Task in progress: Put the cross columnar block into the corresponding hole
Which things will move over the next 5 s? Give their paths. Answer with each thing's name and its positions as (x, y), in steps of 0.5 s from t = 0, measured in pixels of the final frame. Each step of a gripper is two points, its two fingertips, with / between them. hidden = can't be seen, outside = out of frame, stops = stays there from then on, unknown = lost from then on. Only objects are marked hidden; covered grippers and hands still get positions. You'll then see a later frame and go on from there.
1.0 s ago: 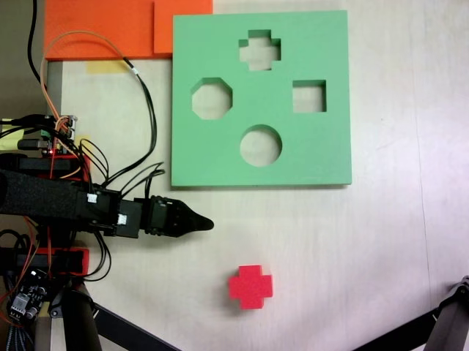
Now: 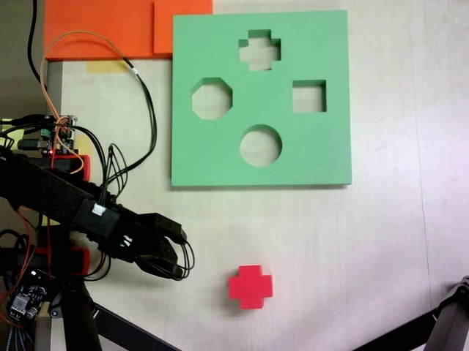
red cross-shaped block: (251, 287) (251, 287) (251, 287) (251, 287) (254, 290) (237, 271) (221, 190) (242, 83) (254, 36) (254, 39) (257, 44)
black robot gripper: (177, 254)/(176, 275) (205, 265)/(199, 305) (237, 261)/(229, 302) (248, 268)/(241, 306) (250, 274)/(243, 306) (233, 257)/(227, 289) (213, 176)/(210, 208) (228, 72)/(232, 103) (238, 28)/(245, 58) (239, 32)/(245, 61) (244, 36)/(248, 65)

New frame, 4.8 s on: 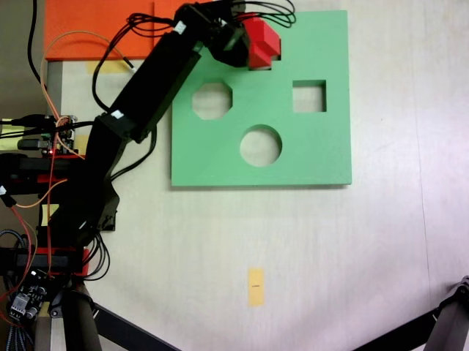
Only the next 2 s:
black robot gripper: (243, 35)/(248, 64) (245, 37)/(249, 67) (237, 31)/(253, 70) (227, 81)/(250, 109) (228, 161)/(238, 170)

